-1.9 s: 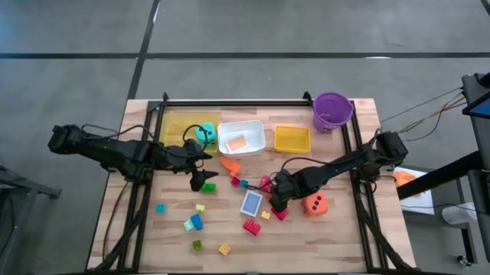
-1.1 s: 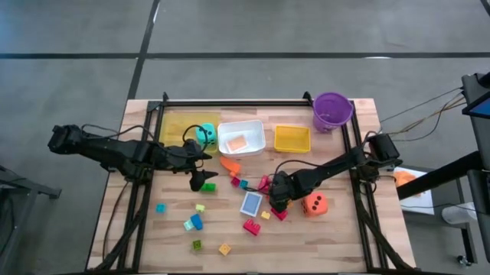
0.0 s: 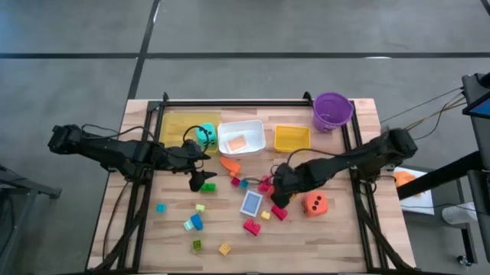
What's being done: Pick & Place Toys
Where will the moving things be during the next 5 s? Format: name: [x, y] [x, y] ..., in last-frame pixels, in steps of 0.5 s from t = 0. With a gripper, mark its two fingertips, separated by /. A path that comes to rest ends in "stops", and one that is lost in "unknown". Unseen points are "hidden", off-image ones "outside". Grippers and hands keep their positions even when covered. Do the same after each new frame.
light orange toy brick: [290, 193] hidden hidden hidden [285, 141] stops
robot's right gripper: [281, 189]/[285, 185] [283, 142]/[287, 140] [279, 136]/[284, 134] [281, 137]/[286, 135] [281, 141]/[286, 139] [280, 141]/[285, 139] [277, 141]/[287, 138] [277, 141]/[288, 136] [283, 145]/[293, 136] [279, 177]/[289, 166] [274, 189]/[284, 178]

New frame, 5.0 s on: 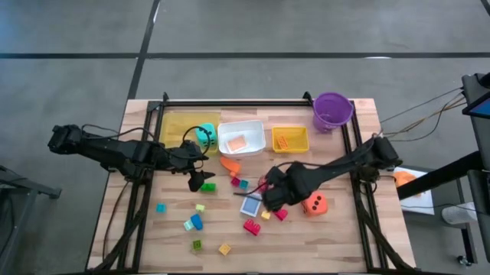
robot's right gripper: [274, 189]/[284, 178] [275, 192]/[283, 180] [273, 192]/[281, 180] [275, 186]/[282, 175] [281, 182]/[283, 178] [283, 180]/[283, 180] [285, 157]/[285, 157] [295, 132]/[295, 132] [295, 134]/[295, 134] [288, 131]/[288, 131] [286, 134]/[286, 134]

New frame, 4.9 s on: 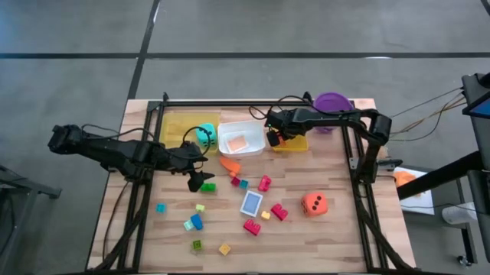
robot's right gripper: [286, 134]/[286, 134] [286, 134]/[286, 134] [286, 134]/[286, 134] [285, 135]/[285, 135] [282, 137]/[289, 134] [282, 137]/[290, 132] [283, 133]/[291, 129] [283, 171]/[288, 164] [285, 200]/[291, 192] [276, 210]/[281, 201] [279, 215]/[283, 207]

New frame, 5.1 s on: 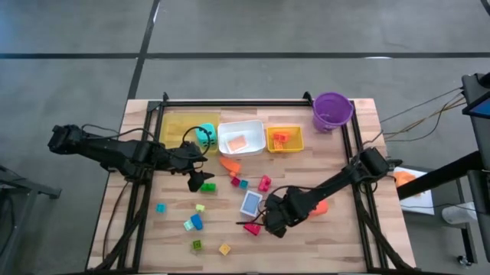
robot's right gripper: [279, 215]/[283, 207] [278, 217]/[281, 210] [278, 212]/[282, 205] [283, 182]/[288, 175] [284, 153]/[290, 147] [294, 140]/[300, 135] [294, 141]/[300, 138] [292, 141]/[298, 138] [291, 145]/[297, 141] stops

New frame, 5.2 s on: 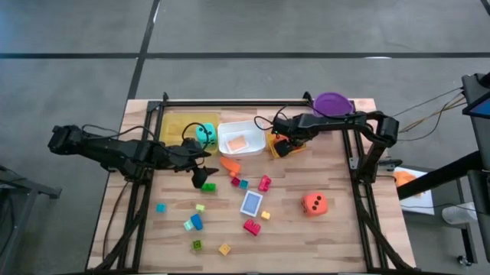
robot's left gripper: [211, 155]/[218, 170] [212, 156]/[218, 170] [210, 157]/[216, 172] [206, 162]/[215, 173] [223, 169]/[234, 181] [227, 180]/[238, 193] [213, 168]/[224, 181] [214, 176]/[222, 190] [227, 185]/[237, 198] [242, 189]/[253, 203] [244, 191]/[256, 203]
robot's right gripper: [289, 147]/[298, 141] [288, 144]/[298, 139] [283, 146]/[291, 137] [284, 164]/[291, 153] [286, 174]/[294, 163] [303, 184]/[311, 174] [306, 193]/[313, 182] [322, 202]/[331, 192] stops

